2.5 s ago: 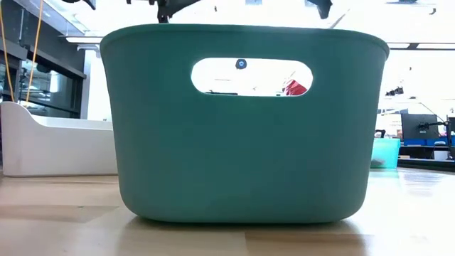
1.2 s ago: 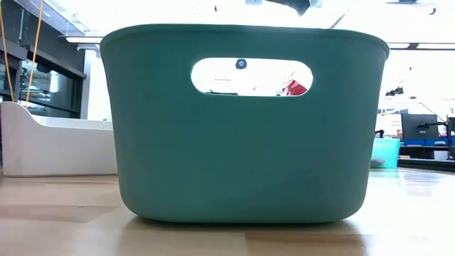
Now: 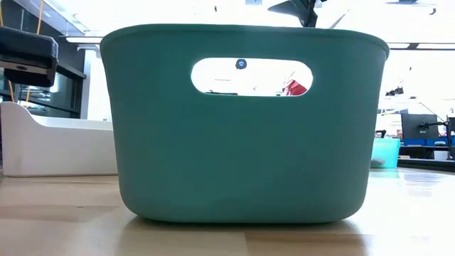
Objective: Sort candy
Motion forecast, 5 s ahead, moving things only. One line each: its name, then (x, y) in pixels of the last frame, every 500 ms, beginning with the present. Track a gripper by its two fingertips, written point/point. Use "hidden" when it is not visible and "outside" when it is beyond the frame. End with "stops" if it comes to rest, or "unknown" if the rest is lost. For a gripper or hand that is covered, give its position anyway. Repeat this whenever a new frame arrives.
red candy packet: hidden (146, 14) (189, 7) (223, 2) (232, 1) (246, 2) (262, 4) (274, 5) hidden hidden hidden
left gripper: outside (148, 1)/(142, 0) outside outside outside outside outside (194, 4)/(191, 2) (190, 21)/(193, 9) (191, 19)/(194, 6) (196, 16)/(199, 5)
right gripper: (267, 9)/(269, 8) (273, 4)/(276, 3) outside outside (238, 5)/(240, 2) (249, 5)/(251, 2) (262, 4)/(264, 1) (288, 19)/(290, 17) (365, 96)/(370, 100) (352, 121)/(366, 125) (330, 48)/(339, 55)

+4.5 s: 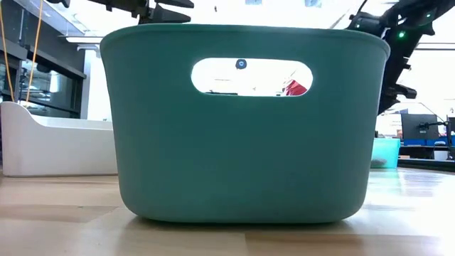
white plastic bin: (67, 144) (67, 144) (67, 144) (67, 144) (67, 144) (67, 144) (64, 145) (59, 145) stops
left gripper: (191, 19)/(194, 6) (196, 16)/(199, 5) (219, 5)/(218, 2) (226, 0)/(224, 0) outside outside outside outside outside outside outside
right gripper: (352, 121)/(366, 125) (330, 48)/(339, 55) (286, 0)/(290, 0) (269, 0)/(272, 0) (271, 0)/(274, 0) (268, 1)/(270, 0) (266, 3)/(268, 1) (267, 5)/(269, 2) (267, 7)/(269, 4) (269, 10)/(271, 7) (269, 12)/(272, 9)

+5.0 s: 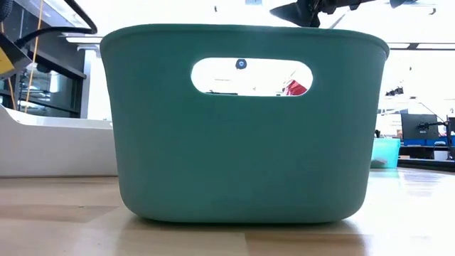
red candy packet: hidden hidden hidden hidden hidden (232, 5) (233, 6) (240, 9) (276, 19) hidden hidden
left gripper: outside outside outside outside outside (230, 3)/(226, 6) (231, 4)/(227, 7) (226, 6)/(223, 8) (184, 18)/(189, 6) (166, 29)/(180, 16) (179, 25)/(183, 9)
right gripper: (269, 12)/(272, 9) (271, 17)/(273, 14) (271, 17)/(273, 14) (270, 14)/(272, 11) outside outside outside (253, 1)/(257, 1) (287, 12)/(290, 8) (361, 68)/(367, 72) (360, 101)/(369, 105)

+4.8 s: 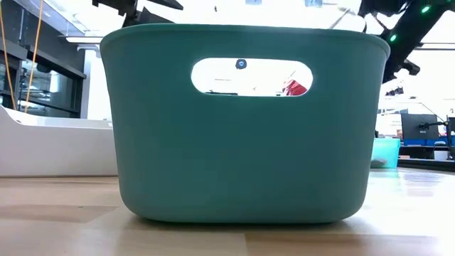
left gripper: (179, 25)/(183, 9) (179, 25)/(183, 9) (179, 25)/(183, 9) (182, 21)/(186, 4) (186, 18)/(188, 4) (190, 14)/(191, 7) (193, 12)/(193, 9) (193, 12)/(193, 9) (193, 10)/(193, 8) (194, 8)/(193, 5) (194, 5)/(194, 2)
right gripper: (365, 95)/(370, 98) (354, 111)/(366, 115) (337, 65)/(348, 72) (299, 11)/(305, 12) outside outside outside outside outside outside outside

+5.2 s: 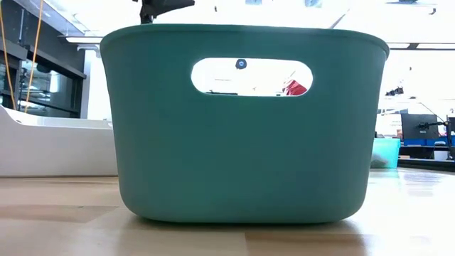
left gripper: (195, 4)/(194, 1) outside outside outside outside outside outside outside outside (127, 26)/(126, 22) (128, 32)/(127, 28)
right gripper: outside outside outside (340, 64)/(346, 67) (318, 38)/(324, 34) (296, 12)/(302, 1) outside outside outside outside outside

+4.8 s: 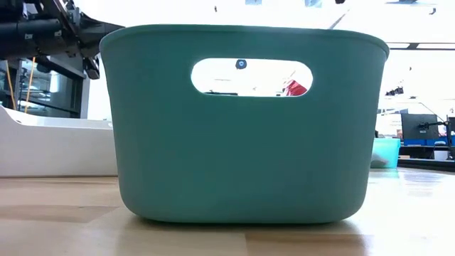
left gripper: (128, 31)/(127, 28) (128, 32)/(127, 28) (128, 32)/(127, 28) (128, 32)/(127, 28) (128, 32)/(127, 28) (128, 32)/(127, 28) (124, 29)/(123, 25) (119, 47)/(117, 42) (115, 60)/(114, 54) (115, 57)/(114, 51) (115, 53)/(114, 48)
right gripper: outside outside outside outside (365, 44)/(367, 41) (365, 72)/(368, 68) (365, 56)/(367, 52) stops

